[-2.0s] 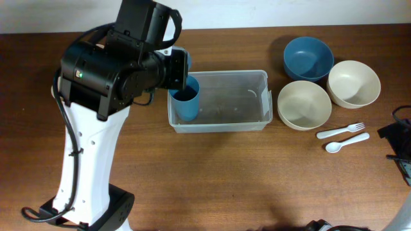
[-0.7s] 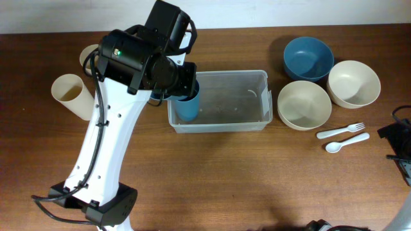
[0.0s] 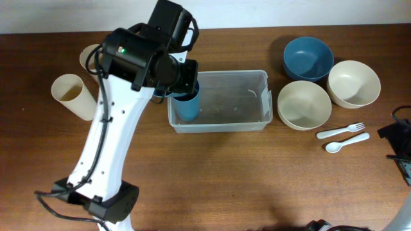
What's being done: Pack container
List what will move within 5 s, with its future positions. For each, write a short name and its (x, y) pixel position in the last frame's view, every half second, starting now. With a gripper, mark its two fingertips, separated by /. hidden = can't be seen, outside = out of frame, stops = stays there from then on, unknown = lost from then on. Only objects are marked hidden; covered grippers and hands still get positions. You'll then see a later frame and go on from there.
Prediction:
blue cup: (169, 83) (175, 87) (181, 93) stops
robot's left gripper: (184, 81)/(184, 81) (185, 82)/(187, 82) (183, 80)/(190, 81) (144, 64)/(184, 69) (55, 70)/(95, 56) (36, 90)/(71, 72) (58, 86)/(93, 74) (68, 90)/(102, 80) (73, 93)/(106, 85) (73, 96)/(106, 89) (72, 98)/(104, 92)

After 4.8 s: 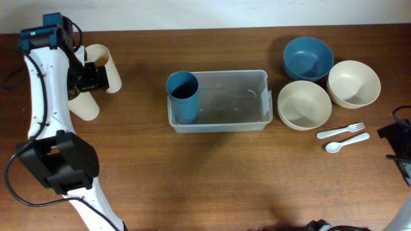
cream cup: (75, 97) (75, 97) (76, 99) (77, 101) (78, 104) (78, 111) (77, 108) (71, 94) (64, 81) (70, 69) (123, 59)
robot's left gripper: (72, 97)/(106, 90) (72, 98)/(103, 92) (72, 101)/(102, 94) (77, 98)/(97, 94) (85, 96)/(89, 96) (87, 96)/(87, 96) (87, 92)/(87, 92) (78, 74)/(78, 74) (65, 65)/(65, 65) (64, 61)/(64, 61) (127, 51)/(127, 51)

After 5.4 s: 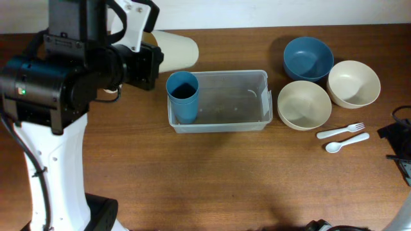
cream cup: (166, 51) (167, 61) (166, 69) (166, 73) (167, 78) (173, 84) (182, 90) stops
robot's left gripper: (162, 57)/(162, 57) (162, 66)/(162, 66) (165, 71)/(165, 71) (167, 73)/(167, 73) (166, 74)/(166, 74) (163, 73)/(168, 74) (132, 51)/(173, 59) (69, 48)/(113, 42) (74, 59)/(108, 52) (91, 55)/(124, 50) (94, 56)/(126, 51)

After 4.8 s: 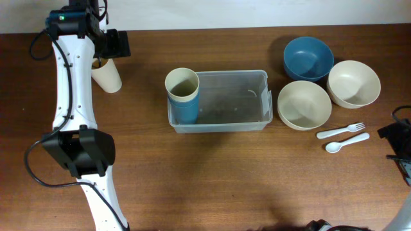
cream cup: (101, 68) (101, 68) (101, 68) (101, 69) (101, 69) (103, 71) (104, 73) (104, 75) (102, 76) (99, 68) (111, 50)
robot's left gripper: (94, 56)/(126, 51) (98, 60)/(129, 56) (99, 60)/(130, 56) (99, 66)/(130, 62) (105, 65)/(124, 63) (109, 65)/(121, 64) (107, 67)/(117, 66) (112, 70)/(115, 69) (114, 68)/(114, 68) (108, 59)/(108, 59) (112, 36)/(112, 36)

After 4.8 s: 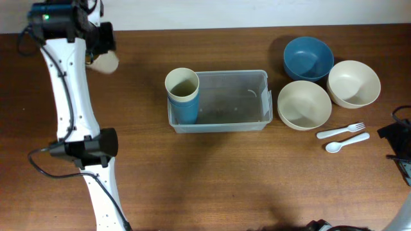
cream cup: (99, 57) (130, 38) (163, 28) (175, 49) (173, 62) (172, 66) (167, 76) (175, 74) (182, 81) stops
robot's left gripper: (107, 46)/(107, 46) (119, 26)/(119, 26) (164, 37)/(164, 37) (175, 51)/(175, 51) (173, 65)/(173, 65) (173, 68)/(173, 68) (171, 73)/(171, 73) (166, 72)/(172, 73) (158, 65)/(176, 69) (90, 57)/(138, 59) (56, 73)/(102, 63)

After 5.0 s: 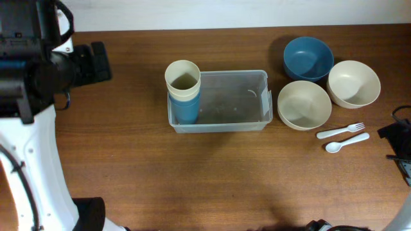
robot's left gripper: (56, 73)/(102, 63) (67, 87)/(105, 74) (80, 95)/(114, 83) stops
robot's right gripper: (384, 137)/(404, 171) (384, 137)/(404, 171) (382, 133)/(401, 166) (369, 120)/(388, 151) (324, 119)/(353, 138) (319, 120)/(347, 137) (318, 113)/(345, 131) (317, 115)/(342, 131) (315, 117)/(340, 133) (319, 118)/(336, 129) (323, 120)/(332, 126)

